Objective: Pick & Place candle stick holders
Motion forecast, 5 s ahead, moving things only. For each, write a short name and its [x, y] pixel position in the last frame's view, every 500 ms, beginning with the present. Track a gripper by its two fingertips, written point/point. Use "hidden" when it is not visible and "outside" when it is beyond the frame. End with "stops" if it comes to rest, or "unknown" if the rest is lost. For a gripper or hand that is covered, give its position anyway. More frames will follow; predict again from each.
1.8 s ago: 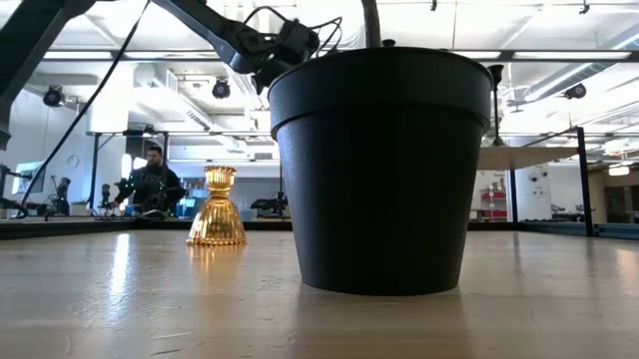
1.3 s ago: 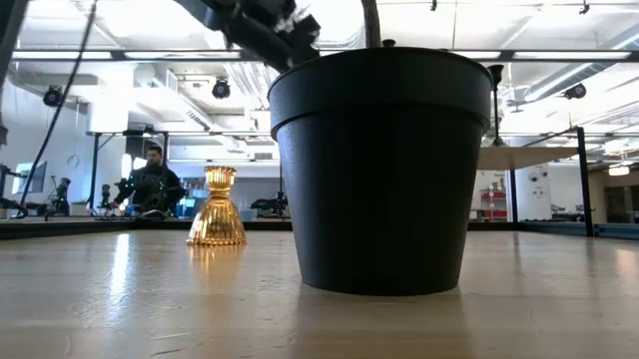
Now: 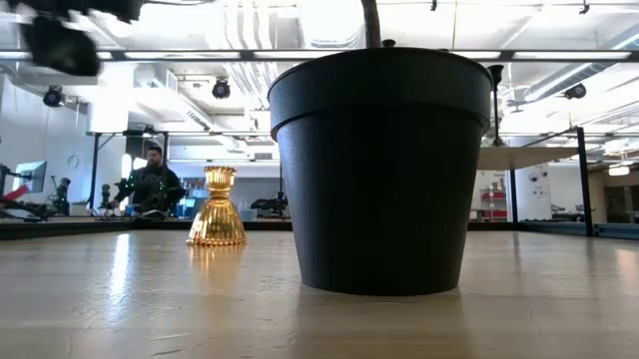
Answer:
gold ribbed candlestick holder: hidden hidden hidden hidden hidden hidden [79, 119] [145, 94] [229, 62] [312, 31] [336, 8]
robot's left gripper: [37, 61]/[15, 10] outside outside outside outside outside [22, 97]/[19, 90] [184, 63]/[185, 59] [259, 54]/[259, 52] [303, 28]/[304, 26] outside

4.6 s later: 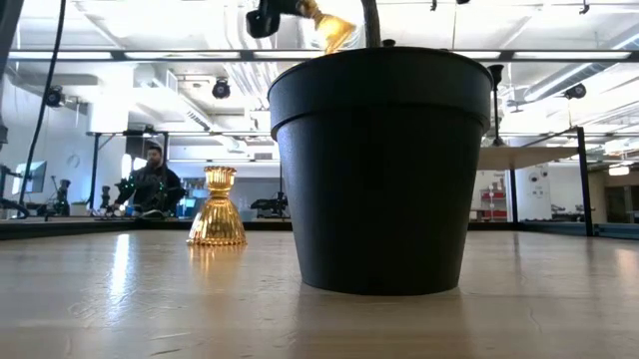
gold ribbed candlestick holder: [329, 25] [338, 4] [353, 5] [362, 6] [366, 2] [368, 1] [377, 2] [421, 2] [467, 8] [490, 31] [486, 62]
robot's left gripper: [308, 17]/[309, 14] outside outside outside outside outside outside [333, 10]/outside [313, 43]/[324, 26] [294, 24]/[304, 8] [285, 31]/[296, 15]
robot's right gripper: outside outside outside outside outside outside outside outside outside [475, 27]/[481, 31] [476, 50]/[483, 54]

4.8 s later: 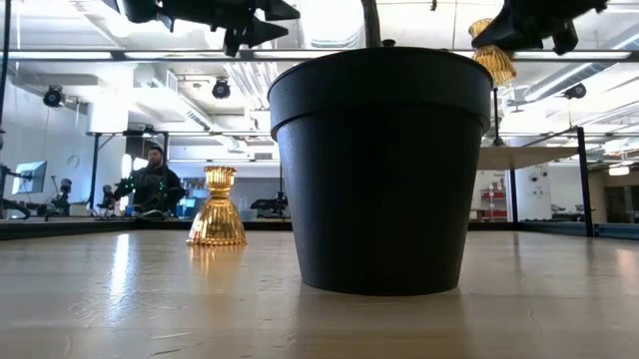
gold ribbed candlestick holder: [489, 54] [482, 75] [477, 88] hidden hidden hidden hidden hidden hidden hidden hidden
robot's right gripper: [475, 42]/[481, 46] [472, 66]/[478, 69] [463, 85]/[469, 88] [454, 91]/[459, 94] [447, 107]/[453, 109] [443, 114]/[449, 116] [445, 115]/[451, 117] [444, 117]/[450, 119] [444, 120]/[450, 122] stops

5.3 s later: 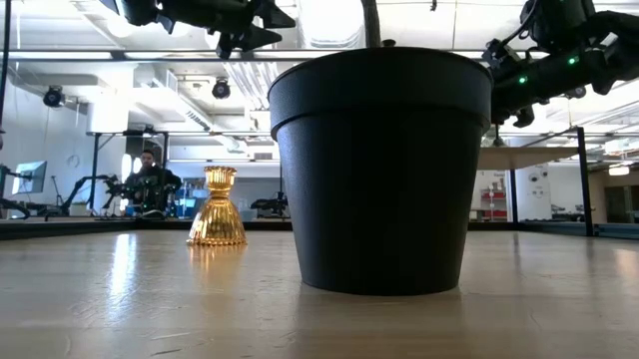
robot's right gripper: [446, 122]/[452, 124] [445, 122]/[452, 124] [444, 122]/[454, 125] [442, 122]/[457, 127] [439, 120]/[459, 126] [437, 115]/[458, 122] [444, 113]/[463, 120] [450, 104]/[468, 116] [453, 103]/[468, 115] [475, 94]/[487, 111] [511, 57]/[522, 85]

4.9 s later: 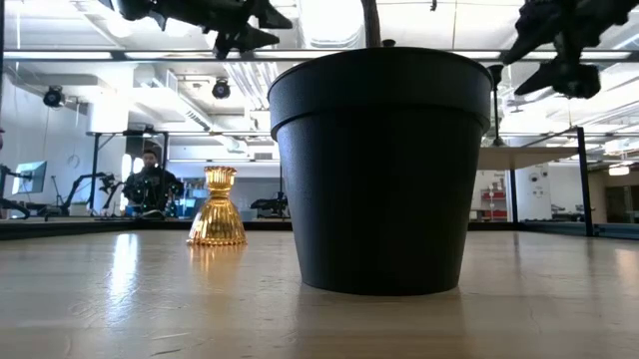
gold ribbed candlestick holder: [218, 207] [218, 207] [218, 207] [214, 207] [221, 201] [280, 168] hidden hidden hidden hidden hidden
robot's left gripper: [278, 37]/[290, 22] [225, 103]/[230, 83] [197, 160]/[203, 139] [214, 187]/[219, 170] [213, 194]/[215, 187] [266, 155]/[268, 151] [310, 131]/[312, 127] [373, 129]/[375, 125] [417, 102]/[419, 97] [419, 90]/[421, 85] [420, 88]/[422, 83]
robot's right gripper: [503, 66]/[513, 92] [519, 3]/[527, 33] outside/[507, 24] outside/[508, 23] [500, 2]/[506, 24] [495, 42]/[499, 61] [483, 61]/[482, 77] [471, 42]/[464, 55] [464, 78]/[455, 89] [427, 100]/[421, 108] [422, 97]/[421, 102]

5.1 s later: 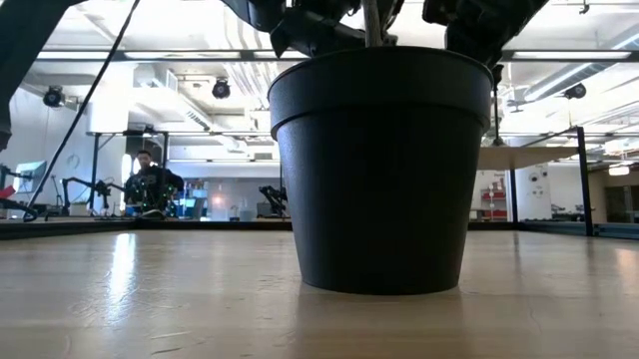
gold ribbed candlestick holder: hidden [496, 66] [537, 70] [543, 72] [548, 75] [554, 78] [551, 87] [549, 97] [550, 110] [552, 113] [553, 116]
robot's left gripper: [420, 86]/[422, 82] [391, 111]/[407, 84] [299, 97]/[314, 78] [242, 118]/[256, 108] [239, 137]/[254, 130] [239, 139]/[254, 132] [240, 132]/[255, 124] stops
robot's right gripper: [423, 94]/[422, 99] [461, 67]/[463, 75] [509, 64]/[515, 70] [511, 63]/[520, 66] [512, 71]/[522, 72] [534, 66]/[544, 68] [532, 86]/[543, 88] [529, 84]/[540, 86] [531, 100]/[543, 101] [534, 104]/[546, 105] [534, 108]/[547, 108]

